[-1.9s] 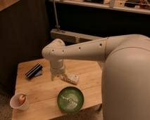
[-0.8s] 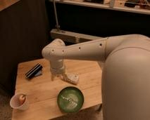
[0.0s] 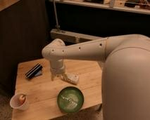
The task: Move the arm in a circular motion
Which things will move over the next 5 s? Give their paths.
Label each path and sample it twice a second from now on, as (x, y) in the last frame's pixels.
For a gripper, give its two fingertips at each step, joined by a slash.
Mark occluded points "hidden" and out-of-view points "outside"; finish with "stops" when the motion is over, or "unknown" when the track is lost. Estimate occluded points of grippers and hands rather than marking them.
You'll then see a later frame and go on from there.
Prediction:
robot's right gripper: (52, 79)/(67, 77) (54, 74)/(69, 72) (68, 62)/(82, 62) (85, 62)/(99, 63) (99, 71)/(115, 75) (98, 78)/(114, 81) (79, 80)/(94, 80) (60, 81)/(75, 79) (45, 76)/(59, 72) (48, 64)/(61, 61) (65, 56)/(78, 55)

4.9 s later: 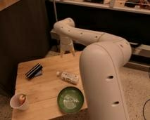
robot's right gripper: (61, 57)/(73, 55) (77, 57)/(90, 58) (87, 64)/(101, 67) (79, 73)/(94, 75) (57, 78)/(73, 77) (40, 78)/(55, 75) (38, 69)/(52, 66) (55, 59)/(68, 58) (71, 58)/(84, 58) (85, 64)/(99, 66) (82, 73)/(97, 76)

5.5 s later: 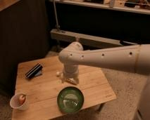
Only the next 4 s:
robot's right gripper: (60, 81)/(75, 81) (42, 82)/(57, 80) (36, 76)/(50, 73) (48, 64)/(61, 63) (67, 56)/(79, 57) (82, 58)/(94, 61) (94, 64)/(107, 70) (92, 68)/(106, 73) (84, 72)/(98, 77)

